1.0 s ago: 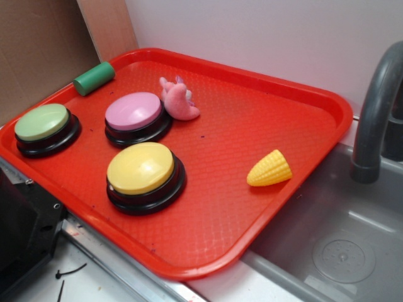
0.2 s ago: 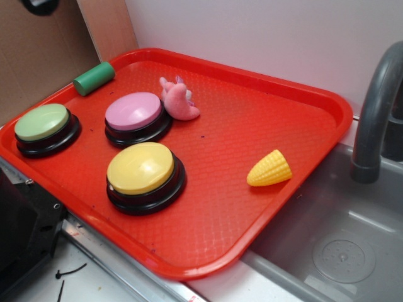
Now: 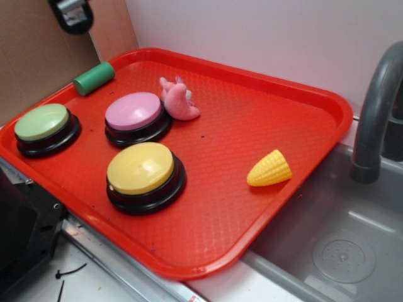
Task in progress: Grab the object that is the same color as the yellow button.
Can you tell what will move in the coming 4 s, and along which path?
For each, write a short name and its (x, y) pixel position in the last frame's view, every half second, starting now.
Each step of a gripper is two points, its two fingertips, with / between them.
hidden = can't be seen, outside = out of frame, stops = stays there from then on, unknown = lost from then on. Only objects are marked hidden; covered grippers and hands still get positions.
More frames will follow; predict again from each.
yellow toy corn: (271, 170) (271, 170) (271, 170) (271, 170) (271, 170) (275, 163) (277, 159) (263, 153) (249, 147)
robot's right gripper: outside/(90, 20) (160, 30)/(173, 58) (220, 74)/(233, 107) (254, 122)/(264, 160) (269, 151)/(277, 193) (273, 157)/(282, 200) (292, 159)/(288, 202) (305, 166)/(293, 200) (265, 151)/(268, 178)

